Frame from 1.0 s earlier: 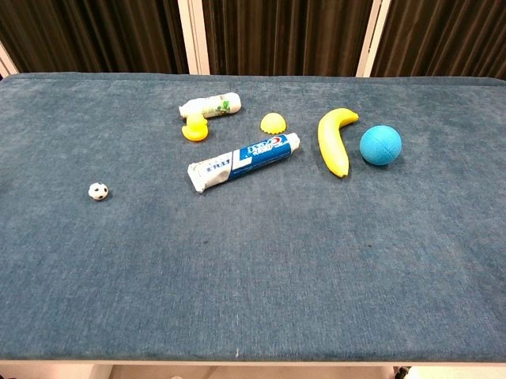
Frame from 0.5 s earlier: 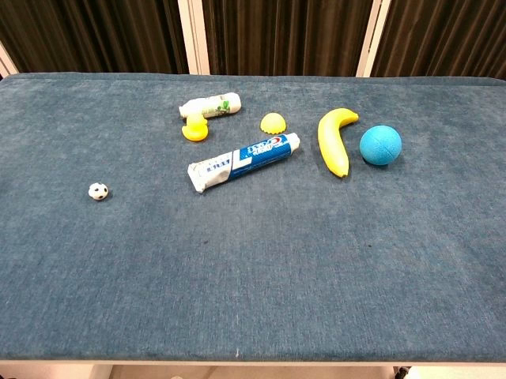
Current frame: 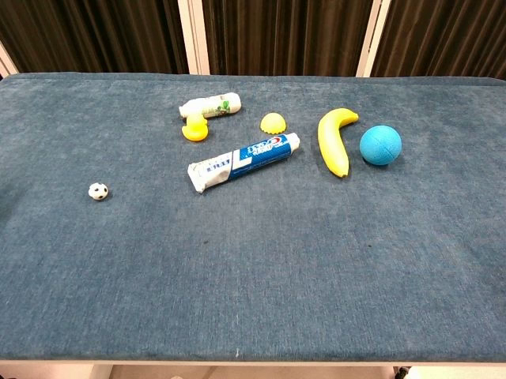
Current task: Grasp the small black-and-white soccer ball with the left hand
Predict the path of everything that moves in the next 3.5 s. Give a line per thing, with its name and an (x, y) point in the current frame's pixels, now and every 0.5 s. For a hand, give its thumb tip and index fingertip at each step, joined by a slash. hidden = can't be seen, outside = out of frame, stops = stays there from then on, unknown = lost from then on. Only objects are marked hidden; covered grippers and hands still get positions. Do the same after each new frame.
left robot hand: outside (1, 186)/(36, 133) (60, 178)/(85, 143) (77, 196)/(96, 164) (87, 201)/(103, 176) (93, 200)/(105, 182) (97, 199)/(105, 185) (97, 196)/(101, 184)

